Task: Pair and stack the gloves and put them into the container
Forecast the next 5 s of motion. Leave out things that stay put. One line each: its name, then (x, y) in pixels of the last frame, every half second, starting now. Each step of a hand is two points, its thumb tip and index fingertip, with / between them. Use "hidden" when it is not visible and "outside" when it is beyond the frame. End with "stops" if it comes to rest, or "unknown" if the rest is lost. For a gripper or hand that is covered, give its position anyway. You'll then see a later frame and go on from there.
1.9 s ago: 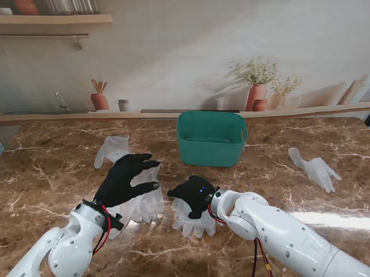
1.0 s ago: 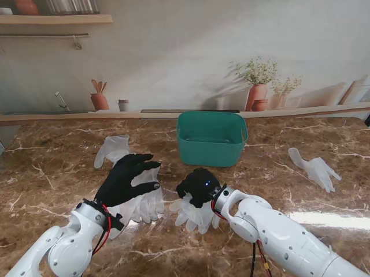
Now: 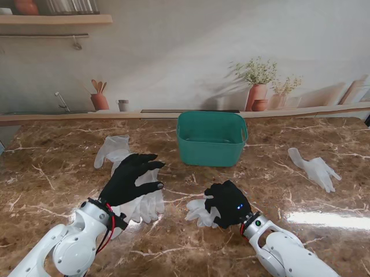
translucent white glove: (208, 211) (206, 212) (206, 209) (209, 175) (212, 142) (214, 120) (217, 125) (212, 138) stops
right black robot hand: (216, 220)/(208, 210) (212, 223)/(202, 210) (212, 214)/(200, 207) (215, 180)/(203, 172) (217, 146)/(205, 137) (219, 123)/(208, 114) (220, 127)/(210, 113) (223, 130)/(215, 113) (253, 133)/(249, 115) (276, 139)/(276, 122) (283, 150)/(289, 136)

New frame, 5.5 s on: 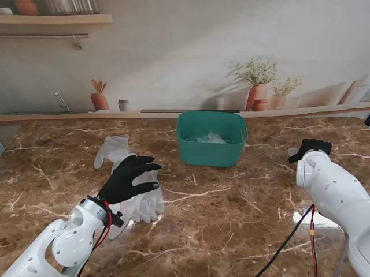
translucent white glove: (315, 169) (302, 161) (288, 156) (272, 158) (243, 167) (209, 181) (188, 186) (189, 192) (197, 190) (186, 201) (185, 205)
left black robot hand: (158, 185)/(161, 167) (157, 184)/(160, 166) (158, 183)/(160, 165) (162, 183)/(165, 164) (170, 191)/(176, 166) (178, 199)/(186, 169) (177, 201)/(182, 170) (173, 193)/(181, 177) (177, 193)/(182, 183) (181, 194)/(182, 186) (185, 196)/(184, 186)
right black robot hand: (290, 160)/(301, 149) (288, 153)/(293, 142) (285, 147)/(288, 137) (272, 144)/(279, 133) (242, 149)/(252, 135) (207, 162)/(213, 147) (187, 166)/(189, 151) (190, 166)/(192, 152) (205, 179)/(209, 166) (208, 204)/(210, 169) (194, 208)/(196, 181)

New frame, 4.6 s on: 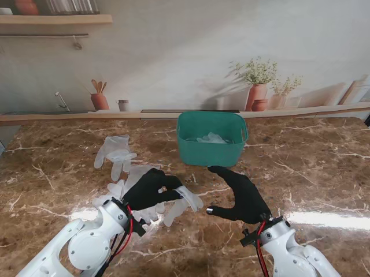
translucent white glove: (183, 204) (185, 205) (195, 212) (195, 225) (194, 238) (197, 223) (200, 215) stops
left black robot hand: (182, 194)/(183, 186) (186, 196)/(184, 186) (177, 201)/(178, 193) (178, 208)/(178, 201) (181, 219)/(181, 212) (189, 199)/(188, 189) (190, 186)/(192, 179) (187, 178)/(191, 170) (150, 186)/(158, 175) (127, 201)/(139, 188) (127, 205)/(140, 191)
right black robot hand: (208, 210)/(209, 168) (191, 208)/(193, 185) (197, 205)/(198, 194) (196, 217)/(198, 206) (196, 221)/(197, 212) (204, 198)/(208, 188) (211, 188)/(215, 180) (217, 184)/(225, 168) (219, 185)/(227, 169) (218, 185)/(226, 168) (217, 185)/(224, 169)

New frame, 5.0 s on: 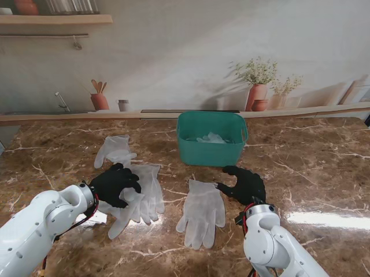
translucent white glove: (120, 207) (121, 206) (119, 208) (122, 209) (131, 210) (140, 209) (151, 207) (160, 208) (166, 208) (176, 210) (187, 210)
left black robot hand: (127, 205)/(140, 191) (132, 203)/(145, 188) (138, 199)/(140, 193) (136, 194)/(138, 189) (141, 191)/(142, 185) (147, 188)/(148, 182) (155, 186)/(154, 180) (163, 189)/(162, 183) (166, 188)/(165, 182) (164, 191)/(166, 177) (157, 210)/(171, 168)
right black robot hand: (217, 185)/(224, 169) (217, 185)/(223, 170) (219, 185)/(224, 170) (212, 188)/(218, 171) (197, 195)/(201, 175) (186, 204)/(189, 177) (178, 213)/(181, 175) (164, 210)/(171, 175) (159, 211)/(169, 184) (170, 201)/(178, 186) (183, 194)/(187, 182)

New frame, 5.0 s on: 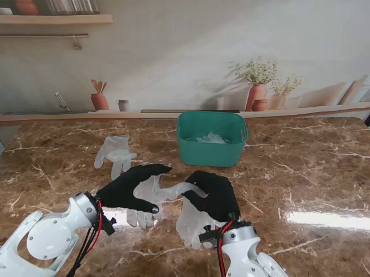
translucent white glove: (187, 210) (189, 210) (189, 214) (187, 225) (192, 226) (194, 220) (198, 216) stops
left black robot hand: (157, 210)/(171, 168) (168, 204)/(179, 168) (176, 203)/(183, 185) (175, 212)/(177, 199) (180, 209)/(179, 198) (193, 193)/(190, 182) (195, 189)/(189, 180) (192, 185)/(189, 174) (180, 185)/(178, 170) (169, 189)/(166, 170) (164, 188)/(162, 171)
right black robot hand: (183, 194)/(187, 182) (187, 193)/(190, 180) (193, 200)/(195, 187) (203, 219)/(200, 204) (206, 217)/(204, 205) (207, 201)/(209, 193) (208, 189)/(217, 185) (214, 186)/(225, 178) (204, 190)/(208, 174) (200, 193)/(203, 170) (199, 195)/(197, 182)

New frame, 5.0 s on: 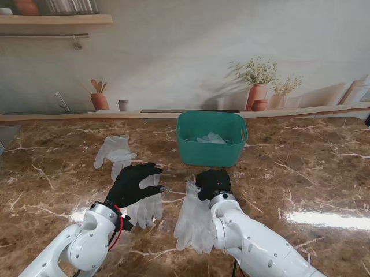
translucent white glove: (201, 214) (203, 202) (201, 208) (197, 215) (197, 215) (197, 215) (199, 213) (204, 210) (207, 208) (206, 210) (205, 211)
translucent white glove: (198, 217) (200, 204) (199, 209) (195, 215) (195, 215) (195, 215) (198, 214) (203, 211) (206, 209) (205, 210) (204, 212)
left black robot hand: (164, 188)/(162, 171) (162, 187)/(160, 169) (162, 187)/(161, 169) (162, 188)/(160, 170) (159, 187)/(157, 168) (155, 187)/(154, 168) (156, 188)/(154, 169) (157, 188)/(156, 170) stops
right black robot hand: (199, 195)/(197, 182) (206, 178)/(203, 169) (202, 198)/(200, 190) (192, 223)/(191, 212) (197, 201)/(181, 191) (198, 213)/(172, 196) (204, 209)/(183, 195) (210, 204)/(196, 198) (215, 200)/(206, 200) (214, 206)/(206, 204) (213, 211)/(207, 208)

